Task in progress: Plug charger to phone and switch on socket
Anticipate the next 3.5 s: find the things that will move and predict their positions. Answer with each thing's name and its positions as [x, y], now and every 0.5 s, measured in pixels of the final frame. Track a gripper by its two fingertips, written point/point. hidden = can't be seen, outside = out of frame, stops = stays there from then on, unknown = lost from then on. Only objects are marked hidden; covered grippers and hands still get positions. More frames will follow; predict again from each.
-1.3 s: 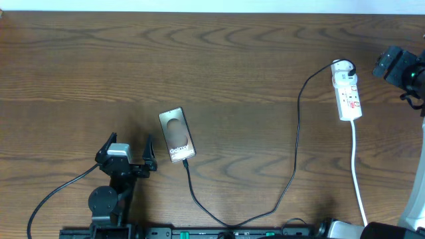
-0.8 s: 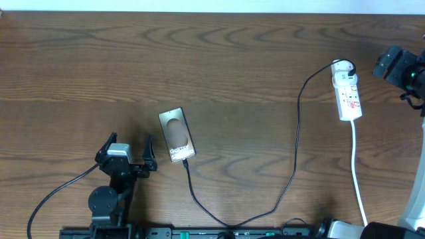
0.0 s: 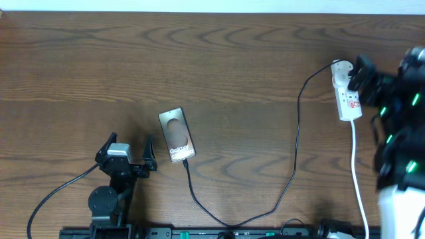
robot's right gripper: [358, 60]/[399, 69] [330, 116]/[368, 120] [321, 134]/[356, 138] stops

